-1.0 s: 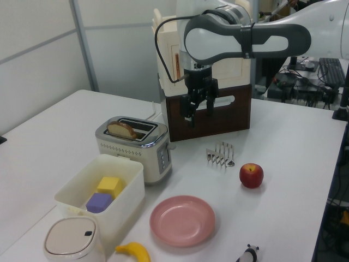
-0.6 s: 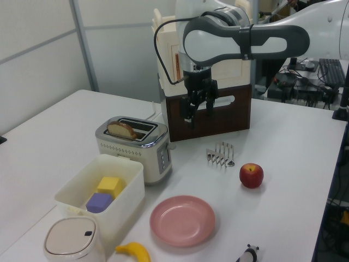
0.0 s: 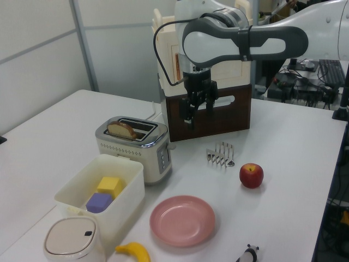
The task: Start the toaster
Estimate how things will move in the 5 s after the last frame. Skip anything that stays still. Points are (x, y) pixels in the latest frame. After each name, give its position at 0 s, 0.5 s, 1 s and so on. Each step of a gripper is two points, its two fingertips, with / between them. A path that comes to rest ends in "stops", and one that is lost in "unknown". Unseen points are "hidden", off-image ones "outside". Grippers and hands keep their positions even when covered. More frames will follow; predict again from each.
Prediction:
toaster lever: (171, 146) (171, 146) (171, 146) (171, 146) (171, 146) (171, 146) (171, 146) (172, 151) (172, 156) (172, 156) (171, 146)
slice of bread: (122, 134) (122, 134) (122, 134) (122, 134) (122, 134) (122, 134) (122, 134) (123, 137) (123, 142) (124, 142) (122, 134)
gripper: (209, 116)/(191, 128) (209, 116)/(192, 128) (203, 117)/(186, 129) (178, 118)/(160, 130) (161, 116)/(144, 126) (160, 136)/(159, 136) (169, 145)/(169, 145) (174, 148)/(174, 148) (175, 155)/(175, 155) (173, 152)/(173, 152) (177, 130)/(177, 130)

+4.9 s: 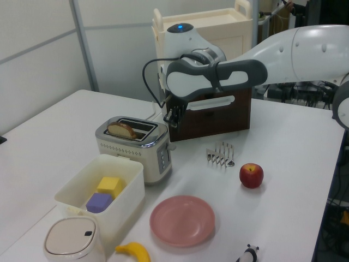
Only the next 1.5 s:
gripper: (175, 130)/(175, 131) (194, 129)/(185, 138) (200, 125)/(184, 138) (205, 117)/(189, 130)

